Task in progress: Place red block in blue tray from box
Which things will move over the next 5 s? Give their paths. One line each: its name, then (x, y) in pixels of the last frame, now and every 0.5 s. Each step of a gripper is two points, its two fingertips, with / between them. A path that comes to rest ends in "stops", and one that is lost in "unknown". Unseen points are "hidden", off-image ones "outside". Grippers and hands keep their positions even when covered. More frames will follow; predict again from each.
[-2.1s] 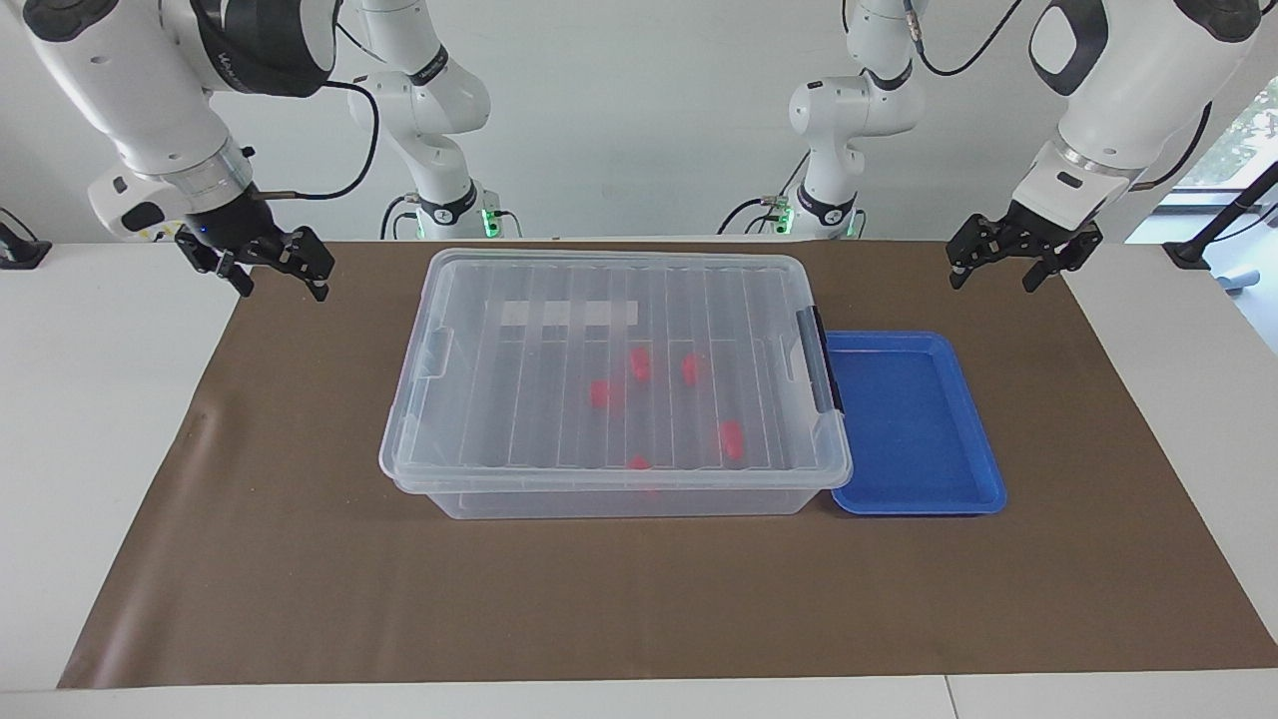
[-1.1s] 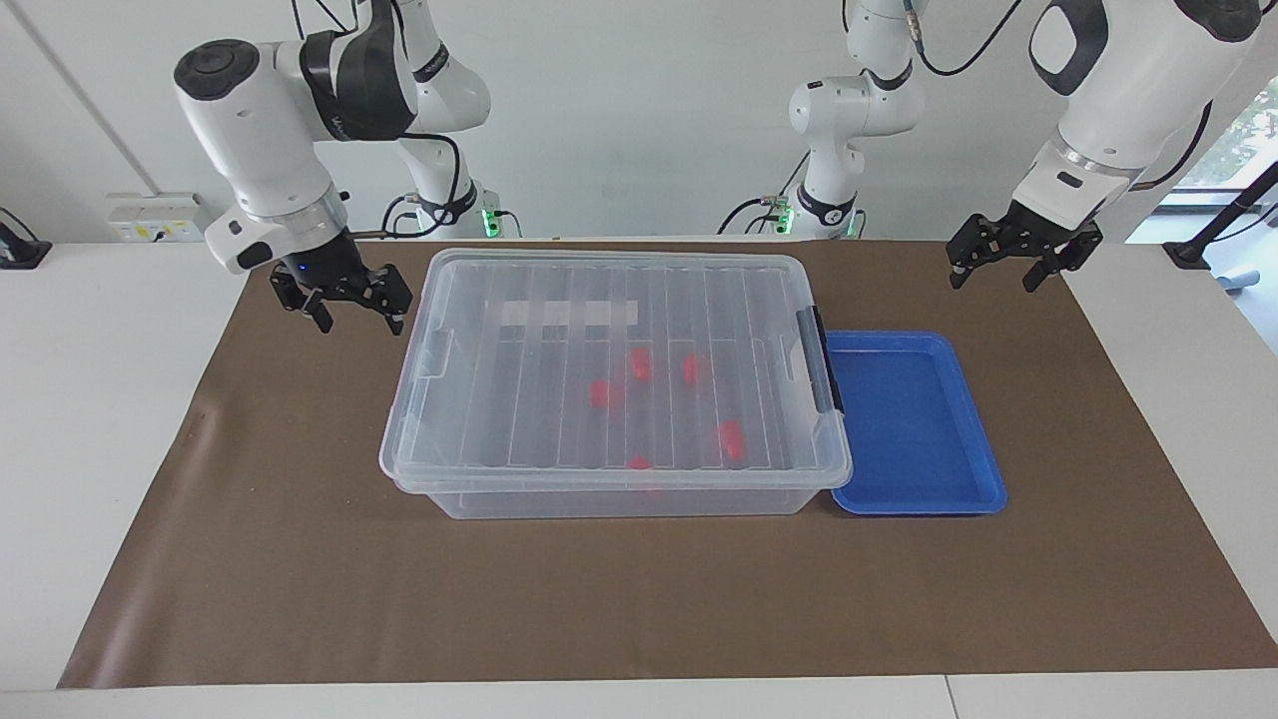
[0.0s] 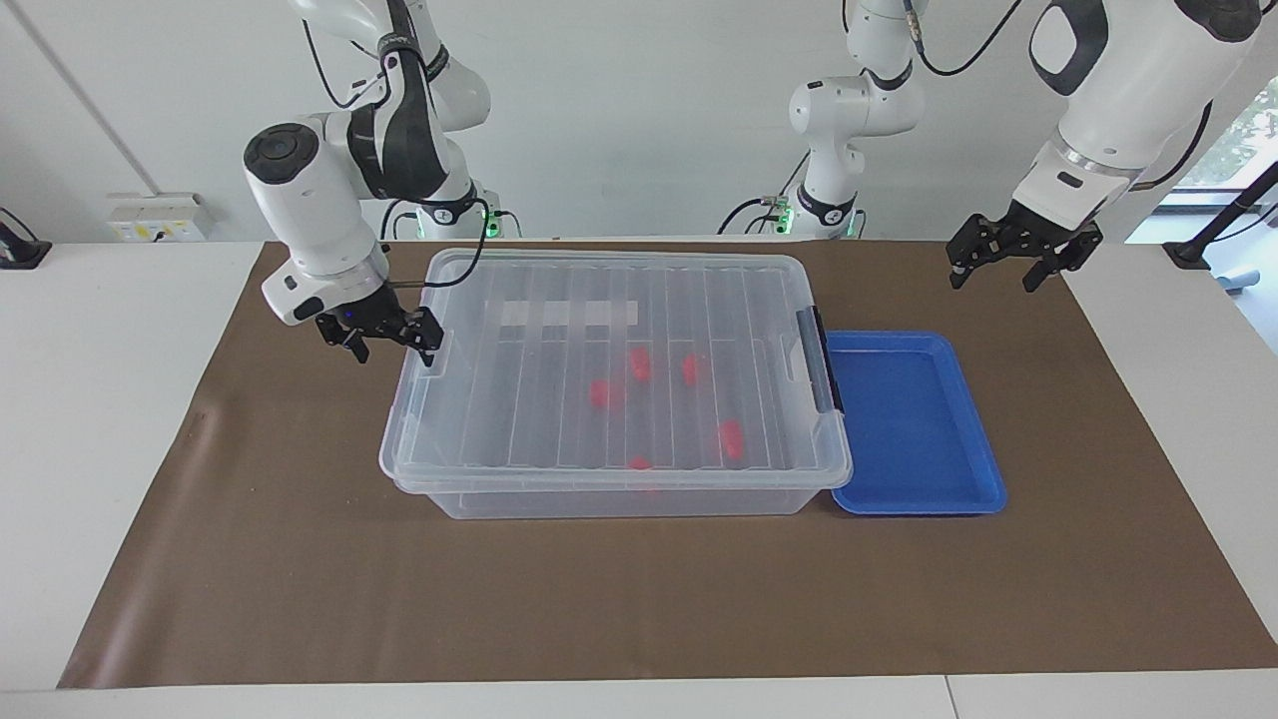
clear plastic lid: (617, 359) (600, 355) (557, 355) (515, 355) (481, 355) (460, 355) (450, 355) stops
robot's left gripper: (963, 281)/(1031, 283) (963, 281)/(1031, 283) (963, 281)/(1031, 283) (963, 281)/(1031, 283) (963, 281)/(1031, 283) (956, 283)/(1025, 286) (859, 297)/(928, 302) (750, 341)/(814, 342) (712, 401)/(768, 400) (702, 427)/(754, 426) (705, 436)/(747, 433)
robot's right gripper: (367, 359)/(427, 362) (344, 360)/(403, 364) (303, 362)/(364, 364) (256, 361)/(319, 360) (226, 357)/(289, 353) (206, 354)/(270, 349) (199, 352)/(263, 347) (194, 352)/(260, 345) (223, 324)/(293, 319) (266, 278)/(336, 278) (277, 284)/(347, 284)

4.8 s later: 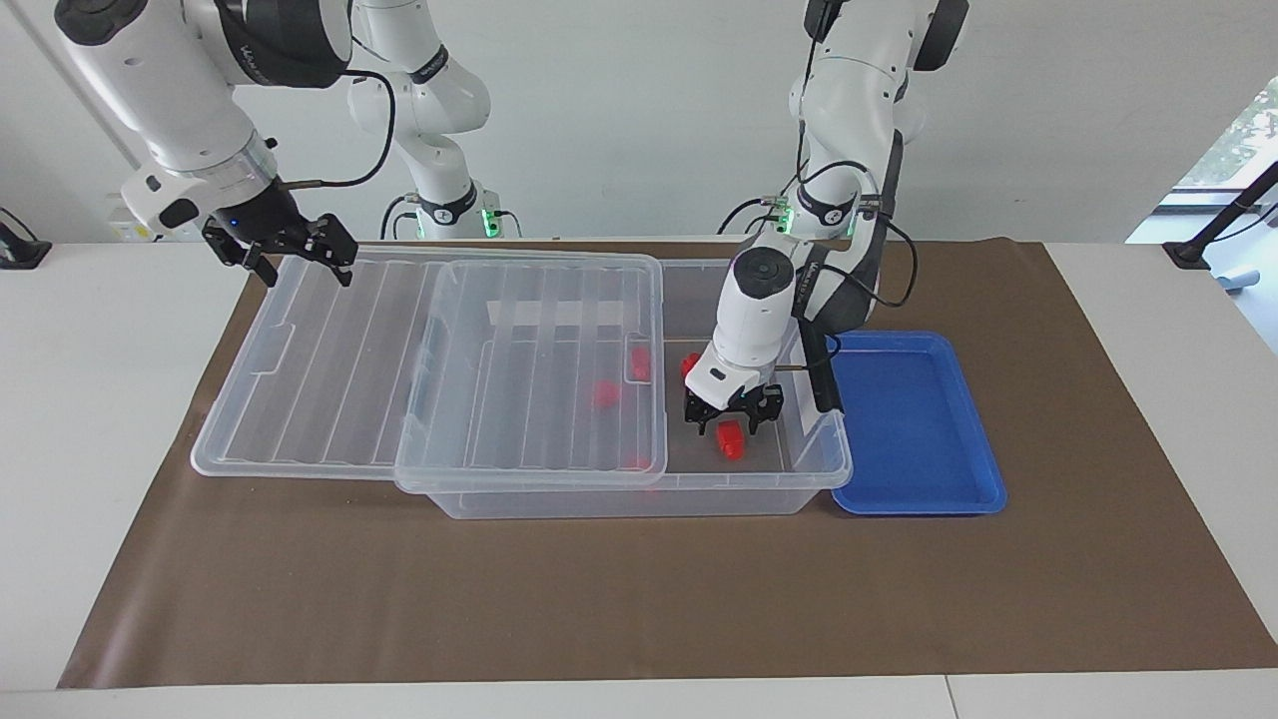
clear plastic lid: (447, 355) (447, 355) (447, 355) (447, 355) (447, 355) (447, 355) (453, 355) (499, 357) (558, 357) (592, 357) (604, 357)
red block: (731, 439) (729, 441) (736, 421) (772, 360) (863, 361) (906, 399) (911, 422) stops
robot's left gripper: (704, 432)/(750, 430) (716, 439)/(735, 436) (720, 427)/(740, 425) (752, 358)/(773, 355) (845, 352)/(868, 350) (900, 393)/(922, 392) (897, 417)/(917, 417) (892, 422)/(919, 422) (896, 401)/(954, 401) (927, 339)/(993, 339) (937, 280)/(1006, 280)
robot's right gripper: (275, 281)/(345, 281) (277, 283)/(346, 284) (276, 286)/(346, 286) (266, 294)/(316, 292) (216, 315)/(217, 315) (221, 344)/(222, 344) (236, 350)/(237, 350) (281, 358)/(282, 358) (346, 361)/(347, 361) (377, 360)/(378, 360) (395, 358)/(395, 358)

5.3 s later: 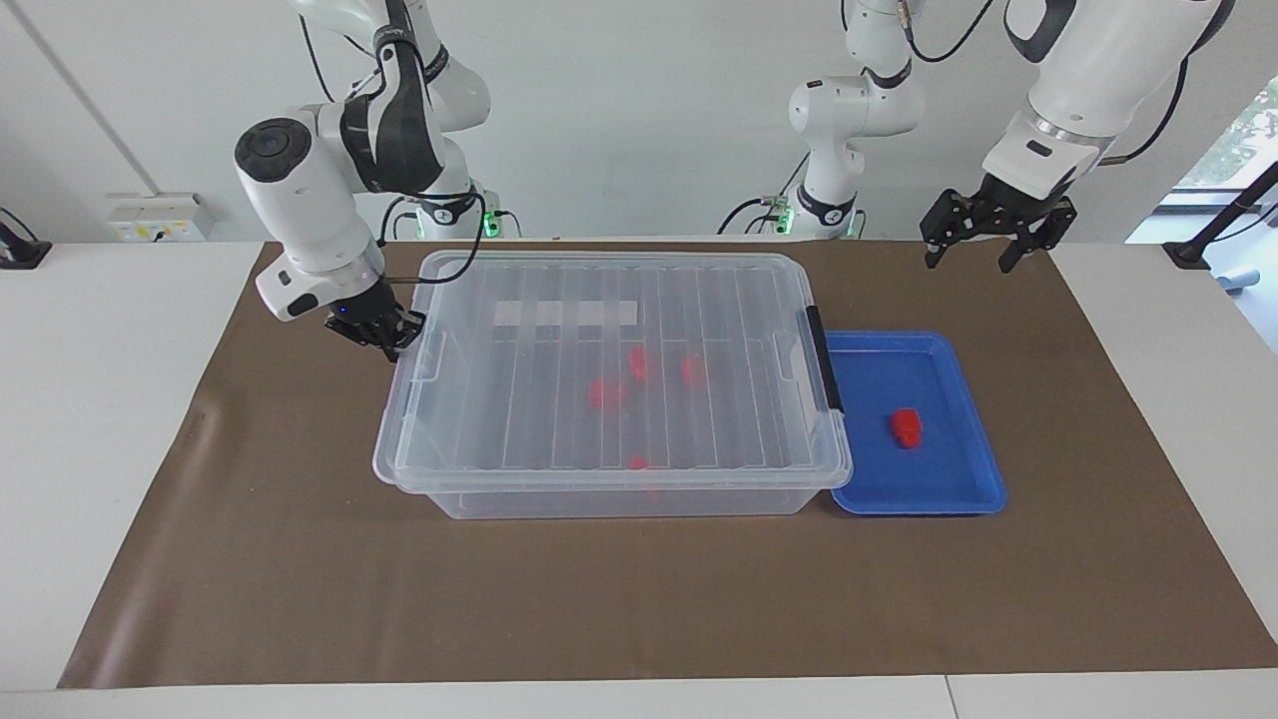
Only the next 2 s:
robot's right gripper: (397, 358)/(397, 358) (400, 356)/(401, 356) (331, 301)/(357, 304) (273, 270)/(340, 277) (254, 278)/(321, 283)

